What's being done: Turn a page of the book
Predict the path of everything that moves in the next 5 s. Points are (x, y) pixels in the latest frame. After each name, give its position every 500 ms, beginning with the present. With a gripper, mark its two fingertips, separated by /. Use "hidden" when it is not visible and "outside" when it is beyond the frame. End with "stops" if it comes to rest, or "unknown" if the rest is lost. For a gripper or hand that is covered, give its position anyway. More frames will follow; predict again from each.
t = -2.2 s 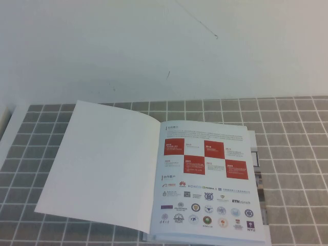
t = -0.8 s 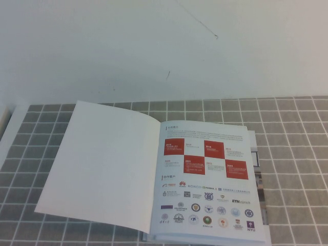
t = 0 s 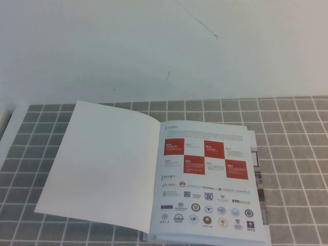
printed page with red squares and logos: (206, 178) (206, 178) (206, 178) (206, 178) (206, 178) (206, 178) (206, 178) (204, 177) (204, 177) (201, 173) (204, 175)
open white book: (154, 174) (154, 174) (154, 174) (155, 175) (157, 177) (157, 177) (155, 176) (156, 180) stops
robot's left gripper: outside outside (49, 119)/(49, 119) (110, 159)/(110, 159) (99, 193)/(99, 193) (126, 213)/(126, 213) (149, 198)/(149, 198) (139, 189)/(139, 189) (140, 189)/(140, 189) (143, 190)/(143, 190) (146, 193)/(146, 193)
robot's right gripper: outside outside outside (260, 200)/(260, 200) (243, 208)/(245, 206) (269, 170)/(286, 157) (257, 173)/(276, 165) (244, 191)/(264, 189) (233, 195)/(252, 194) (220, 189)/(238, 189) (205, 176)/(222, 176)

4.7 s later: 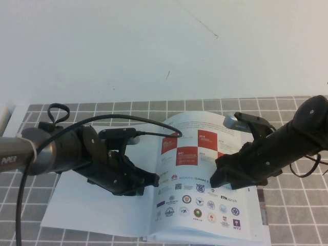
printed page with red squares and logos: (199, 172) (208, 178) (212, 179) (210, 177) (209, 175) (207, 170) (210, 173) (212, 174) (204, 165) (200, 157) (208, 164)
open white book: (156, 180) (158, 182) (160, 183) (160, 183) (159, 182) (159, 182) (161, 182) (162, 182) (161, 180) (162, 179) (166, 179)
robot's left gripper: (144, 192)/(144, 192) (147, 194)/(147, 194) (148, 195)/(148, 195) (149, 196)/(149, 196) (149, 197)/(149, 197) (153, 197)/(153, 197) (154, 196)/(154, 196) (156, 197)/(156, 197) (157, 197)/(157, 197) (159, 196)/(159, 196) (161, 197)/(161, 197)
robot's right gripper: (212, 184)/(229, 185) (219, 169)/(236, 170) (233, 190)/(251, 189) (245, 191)/(264, 189) (238, 190)/(255, 188) (235, 180)/(251, 178) (243, 180)/(260, 177) (241, 177)/(258, 174) (229, 173)/(244, 169) (217, 153)/(231, 151) (240, 157)/(258, 155)

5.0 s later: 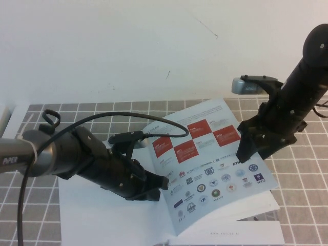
printed page with red squares and logos: (208, 164) (210, 168) (206, 161) (203, 155) (203, 155) (211, 170) (211, 174) (208, 175) (203, 174) (201, 173) (205, 175)
open white book: (166, 179) (166, 182) (166, 182) (166, 182) (166, 182) (166, 182) (164, 182) (161, 183) stops
robot's left gripper: (161, 197)/(161, 197) (161, 198)/(161, 198) (161, 198)/(161, 198) (161, 198)/(161, 198) (161, 198)/(161, 198) (161, 198)/(161, 198) (156, 201)/(156, 201) (153, 202)/(153, 202) stops
robot's right gripper: (240, 157)/(258, 155) (244, 189)/(262, 183) (227, 166)/(243, 161) (220, 148)/(235, 143) (211, 132)/(227, 129) (241, 147)/(260, 142) (238, 171)/(256, 166) (228, 184)/(246, 181) (228, 187)/(244, 185) (201, 180)/(214, 181) (235, 176)/(250, 176)

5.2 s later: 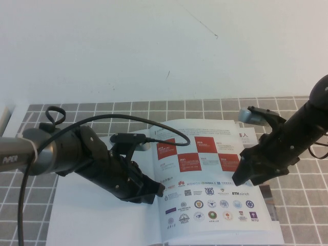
printed page with red squares and logos: (207, 175) (205, 172) (204, 169) (203, 166) (204, 159) (205, 159) (202, 158) (205, 171) (206, 175) stops
robot's right gripper: (235, 182)/(250, 182) (240, 186)/(256, 185) (229, 186)/(243, 186) (229, 180)/(243, 181) (230, 156)/(243, 157) (229, 150)/(243, 151) (222, 142)/(236, 143) (242, 158)/(258, 155) (236, 171)/(252, 169) (228, 180)/(244, 178) (219, 178)/(233, 178)

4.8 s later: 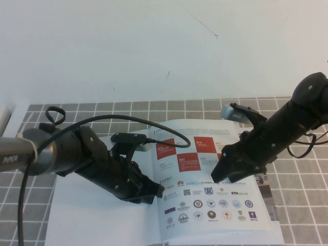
robot's left gripper: (153, 201)/(153, 201) (153, 191)/(153, 191) (126, 180)/(126, 180) (130, 177)/(130, 177) (134, 179)/(134, 179) (135, 180)/(135, 180) (137, 180)/(137, 180) (137, 180)/(137, 180) (142, 180)/(142, 180) stops
robot's right gripper: (214, 178)/(228, 179) (225, 176)/(239, 176) (225, 168)/(240, 168) (241, 173)/(257, 171) (238, 170)/(254, 169) (234, 175)/(250, 174) (217, 166)/(231, 169) (236, 175)/(251, 176) (224, 170)/(237, 173) (240, 166)/(254, 168) (235, 175)/(249, 177)

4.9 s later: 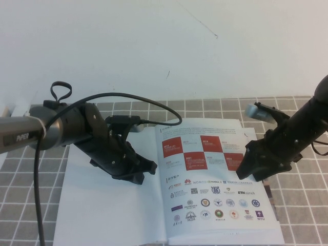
printed page with red squares and logos: (212, 174) (212, 174) (206, 170) (195, 162) (184, 155) (179, 150) (177, 147) (176, 143) (181, 143) (180, 143) (178, 142)
robot's left gripper: (143, 180)/(143, 180) (143, 180)/(143, 180) (143, 180)/(143, 180) (143, 180)/(143, 180) (143, 180)/(143, 180) (143, 180)/(143, 180) (143, 181)/(143, 181) (143, 181)/(143, 181) (138, 178)/(138, 178) (121, 150)/(121, 150) (169, 159)/(169, 159)
robot's right gripper: (239, 177)/(253, 179) (242, 170)/(256, 171) (235, 180)/(249, 180) (212, 170)/(223, 173) (198, 152)/(206, 158) (189, 143)/(196, 150) (187, 127)/(194, 135) (173, 132)/(180, 139) (185, 131)/(196, 135) (186, 131)/(197, 135) (185, 127)/(196, 131)

